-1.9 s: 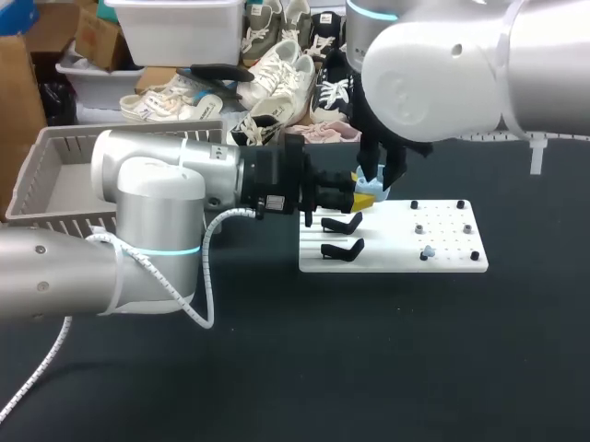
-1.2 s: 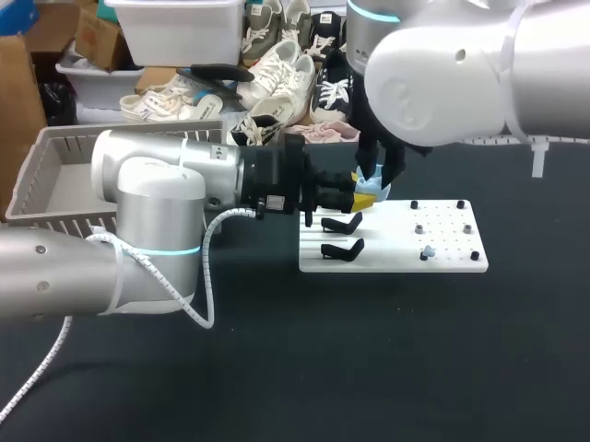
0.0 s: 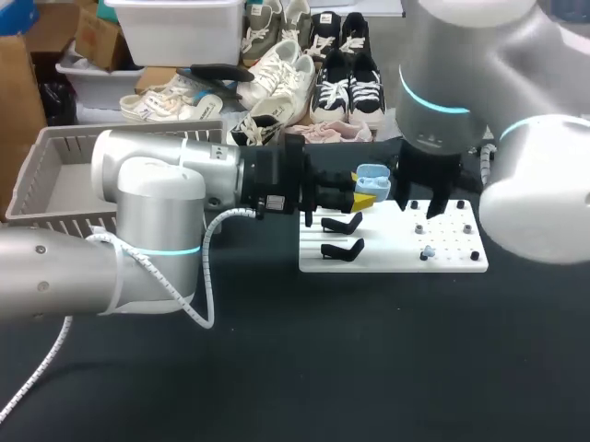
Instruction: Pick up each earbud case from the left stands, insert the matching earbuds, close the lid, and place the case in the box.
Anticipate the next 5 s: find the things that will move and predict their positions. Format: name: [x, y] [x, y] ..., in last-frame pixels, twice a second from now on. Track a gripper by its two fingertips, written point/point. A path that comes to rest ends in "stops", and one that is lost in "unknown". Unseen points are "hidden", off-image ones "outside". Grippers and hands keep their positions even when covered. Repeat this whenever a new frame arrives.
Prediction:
light blue earbud: [429, 251] [429, 251] [429, 251] [429, 251] [429, 251] [429, 251] [429, 251] [429, 251] [428, 251] [429, 243] [432, 223]
robot's right gripper: [409, 208]/[429, 214] [416, 229]/[434, 236] [418, 241]/[438, 250] [427, 250]/[446, 260] [422, 253]/[440, 263] [423, 250]/[439, 259] [424, 252]/[438, 261] [423, 251]/[436, 258] [425, 252]/[433, 257] [425, 240]/[433, 244] [431, 222]/[440, 225]

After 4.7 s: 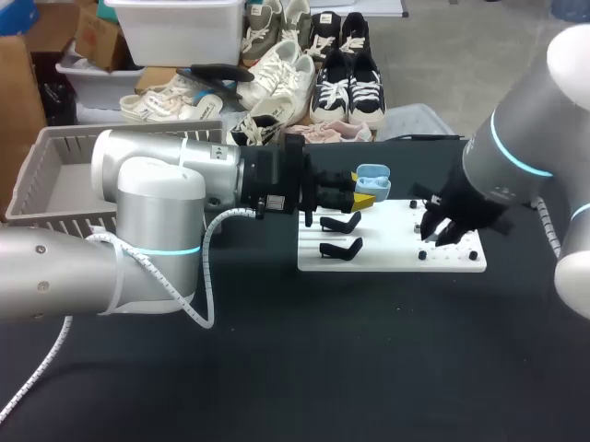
light blue earbud: [431, 238] [432, 214] [401, 191] [371, 168] [368, 174] stops
robot's right gripper: [429, 237]/[437, 240] [429, 213]/[438, 214] [398, 189]/[407, 188] [365, 166]/[374, 165] [361, 173]/[370, 172] stops

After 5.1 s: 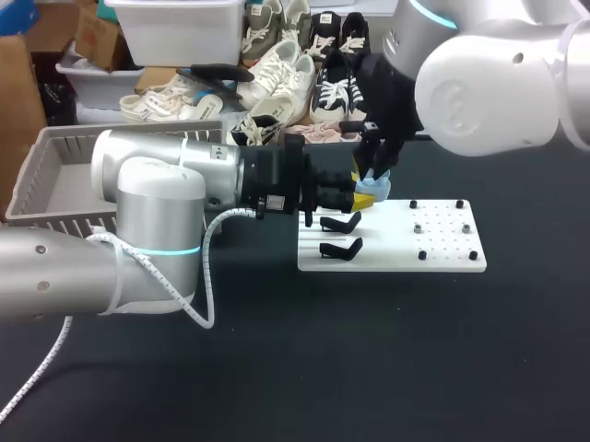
light blue earbud case: [372, 184] [372, 184] [372, 184] [372, 184] [372, 184] [372, 184] [372, 185] [368, 183] [333, 172] [260, 163] [187, 154]
robot's left gripper: [371, 187]/[372, 199] [371, 188]/[372, 199] [371, 188]/[372, 200] [371, 187]/[372, 199] [371, 187]/[372, 199] [371, 187]/[372, 199] [371, 188]/[372, 199] [371, 187]/[372, 199] [325, 157]/[329, 169] [220, 134]/[226, 145] [166, 150]/[173, 160]
robot's right gripper: [363, 176]/[372, 175] [364, 179]/[372, 179] [363, 181]/[372, 180] [361, 179]/[374, 178] [374, 148]/[388, 147] [374, 156]/[389, 156] [368, 164]/[382, 164] [371, 162]/[386, 163] [387, 180]/[402, 183] [379, 175]/[400, 181] [376, 171]/[398, 178]

